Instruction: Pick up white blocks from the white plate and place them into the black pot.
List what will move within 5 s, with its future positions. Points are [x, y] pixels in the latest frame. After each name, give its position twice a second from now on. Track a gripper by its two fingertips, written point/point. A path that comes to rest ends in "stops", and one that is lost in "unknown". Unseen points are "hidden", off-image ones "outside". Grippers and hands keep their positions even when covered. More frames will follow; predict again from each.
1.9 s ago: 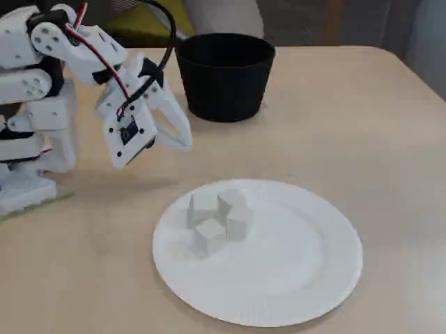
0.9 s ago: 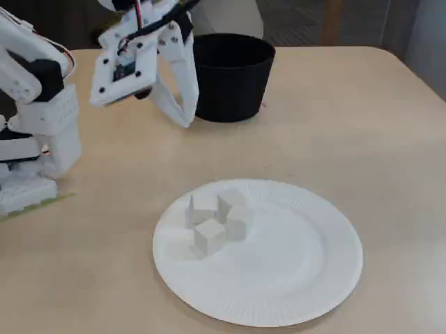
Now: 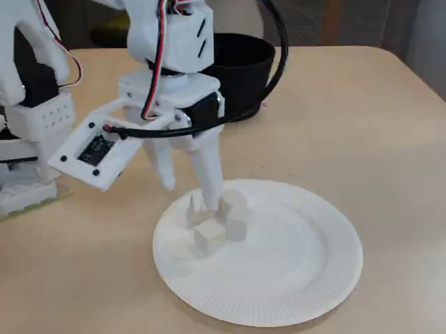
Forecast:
white block: [210, 237] [210, 237] [226, 227] [252, 210] hidden hidden [242, 55] hidden hidden hidden hidden
gripper: [168, 194]/[199, 209] [185, 220]/[225, 243] [192, 235]/[220, 252] [235, 240]/[247, 244] [304, 45]/[316, 33] [220, 12]/[226, 1] [232, 39]/[242, 24] [235, 65]/[239, 62] [219, 134]/[219, 134] [233, 189]/[265, 190] [234, 208]/[286, 218]

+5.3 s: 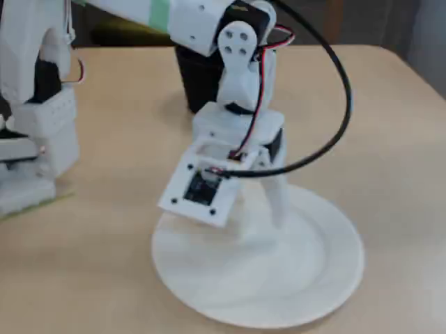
white block: [238, 223] [238, 223] [271, 211] [283, 90] hidden hidden hidden hidden hidden hidden hidden
white block: [232, 205] [232, 205] [240, 203] [241, 202] [241, 202] [241, 202] [241, 202] [241, 202] [241, 202] [241, 202] [271, 171]
gripper: [223, 212]/[271, 227] [224, 216]/[260, 229] [255, 223]/[271, 228] [310, 79]/[326, 72] [220, 37]/[230, 29] [215, 34]/[240, 10] [247, 76]/[247, 76] [231, 146]/[231, 146] [219, 172]/[260, 169] [201, 188]/[245, 190] [226, 202]/[241, 202]

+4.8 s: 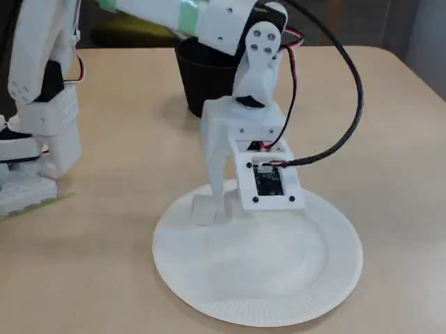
white block: [241, 202] [315, 124] hidden hidden hidden hidden hidden hidden hidden hidden hidden
gripper: [206, 196]/[235, 197] [288, 185]/[305, 180] outside [206, 18]/[214, 7] [235, 29]/[243, 14] [244, 33]/[245, 31] [215, 131]/[215, 131] [180, 154]/[183, 154] [158, 187]/[217, 199] [166, 199]/[230, 213] [179, 208]/[232, 219]

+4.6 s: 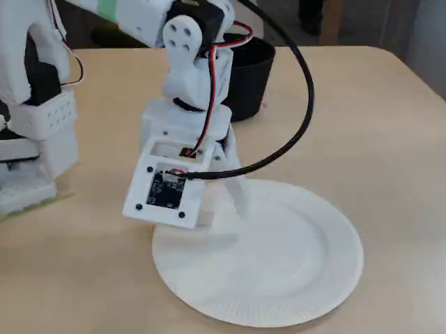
white block: [203, 209] [214, 208] [225, 207] hidden hidden hidden hidden hidden hidden hidden hidden
gripper: [166, 202]/[230, 217] [183, 210]/[230, 220] [214, 216]/[230, 221] [274, 184]/[291, 186] [278, 3]/outside [226, 40]/[235, 32] [239, 19]/outside outside [213, 81]/[213, 81] [190, 146]/[190, 146] [188, 150]/[188, 150]

